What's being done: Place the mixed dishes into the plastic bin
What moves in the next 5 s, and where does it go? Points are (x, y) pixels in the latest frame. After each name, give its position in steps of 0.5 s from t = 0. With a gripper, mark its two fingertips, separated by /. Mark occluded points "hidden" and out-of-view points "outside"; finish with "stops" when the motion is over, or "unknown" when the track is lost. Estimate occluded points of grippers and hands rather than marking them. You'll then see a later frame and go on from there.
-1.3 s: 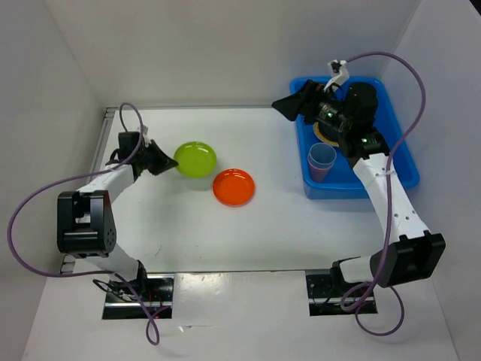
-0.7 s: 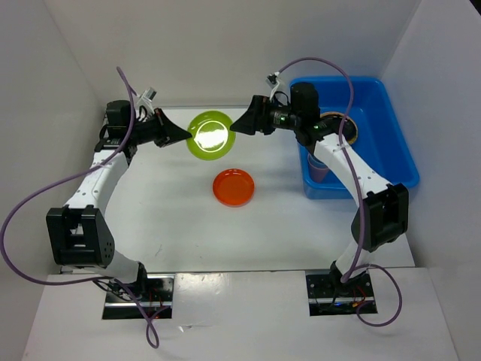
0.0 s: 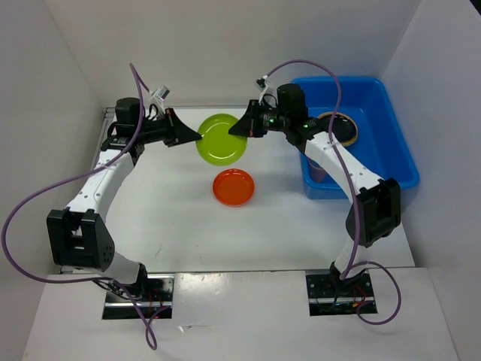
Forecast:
green plate: (222, 139) (266, 112) (327, 98) (339, 118) (340, 124) stops
orange plate: (234, 187) (234, 187) (234, 187) (234, 187) (234, 187) (234, 187) (235, 187) (241, 187) (242, 190) (236, 151) (237, 155)
robot's left gripper: (201, 136)/(201, 136) (178, 134)/(192, 129) (195, 175)/(209, 167) (199, 182)/(214, 176) (205, 188)/(222, 183) (203, 185)/(221, 180) (210, 186)/(226, 183) (220, 191)/(224, 190) (222, 183)/(222, 183) (215, 144)/(215, 144) (215, 145)/(215, 145)
robot's right gripper: (229, 132)/(229, 132) (268, 111)/(269, 111) (340, 100)/(341, 100) (349, 124)/(349, 125) (348, 133)/(348, 133) (347, 122)/(352, 140) (352, 119)/(364, 139) (329, 100)/(347, 113) (292, 116)/(312, 117) (257, 144)/(271, 141) (247, 152)/(256, 148)

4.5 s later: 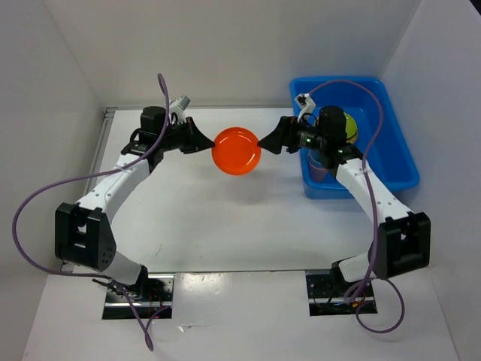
orange plate: (236, 151) (237, 155) (244, 149) (302, 94) (344, 112) (346, 122) (340, 123) stops
robot's left gripper: (215, 144)/(215, 144) (215, 145)/(215, 145) (212, 145)/(215, 144) (186, 142)/(204, 139) (192, 159)/(208, 154) (193, 161)/(209, 155) (193, 162)/(209, 156) (189, 162)/(206, 156) (177, 147)/(198, 144) (175, 136)/(199, 138) (167, 156)/(192, 159)
robot's right gripper: (258, 143)/(272, 140) (248, 151)/(258, 147) (245, 157)/(245, 157) (304, 105)/(304, 105) (347, 121)/(347, 122) (346, 132)/(346, 133) (344, 125)/(345, 133) (342, 123)/(347, 144) (348, 100)/(361, 120) (340, 129)/(360, 135) (328, 167)/(346, 172)

